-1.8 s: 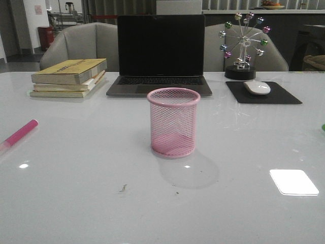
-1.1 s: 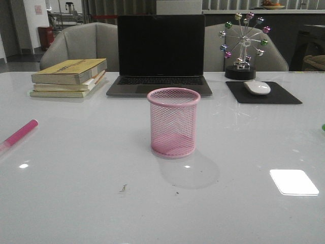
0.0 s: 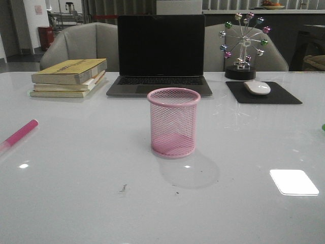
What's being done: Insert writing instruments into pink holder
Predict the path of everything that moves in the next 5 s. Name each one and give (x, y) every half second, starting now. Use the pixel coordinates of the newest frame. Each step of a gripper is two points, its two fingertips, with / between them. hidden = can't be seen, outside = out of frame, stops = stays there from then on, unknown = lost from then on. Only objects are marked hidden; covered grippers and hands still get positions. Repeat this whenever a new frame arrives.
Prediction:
green highlighter pen: (324, 128) (324, 128) (324, 128) (324, 128) (324, 128) (324, 128) hidden hidden (214, 51) (174, 84) (170, 114)
robot's right gripper: outside outside outside outside outside (323, 141)/outside outside (293, 66)/(310, 67) outside (162, 59)/(181, 58) (182, 21)/(211, 21)

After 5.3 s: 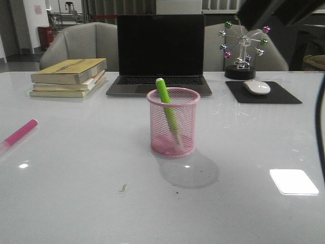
pink highlighter pen: (17, 136) (17, 136) (17, 136) (17, 136) (17, 136) (15, 137) (7, 138) (12, 110) (57, 51) (116, 54) (172, 83)
robot's left gripper: outside outside outside (1, 117)/(32, 120) (23, 124)/(42, 125) (26, 126)/(41, 127) (22, 129)/(33, 130) (30, 103)/(39, 103) (46, 11)/(56, 11) outside (191, 37)/(203, 37)
robot's right gripper: (247, 22)/(279, 21) (323, 59)/outside stops

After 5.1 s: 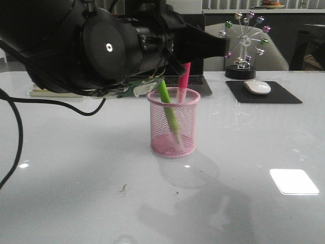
pink highlighter pen: (182, 88) (176, 113) stops
robot's left gripper: (192, 42)/(205, 42) (192, 19)/(218, 20) outside outside outside outside outside outside outside outside outside
robot's right gripper: (324, 59)/outside (324, 59)/outside (324, 59)/outside (324, 60)/outside outside outside outside outside outside stops

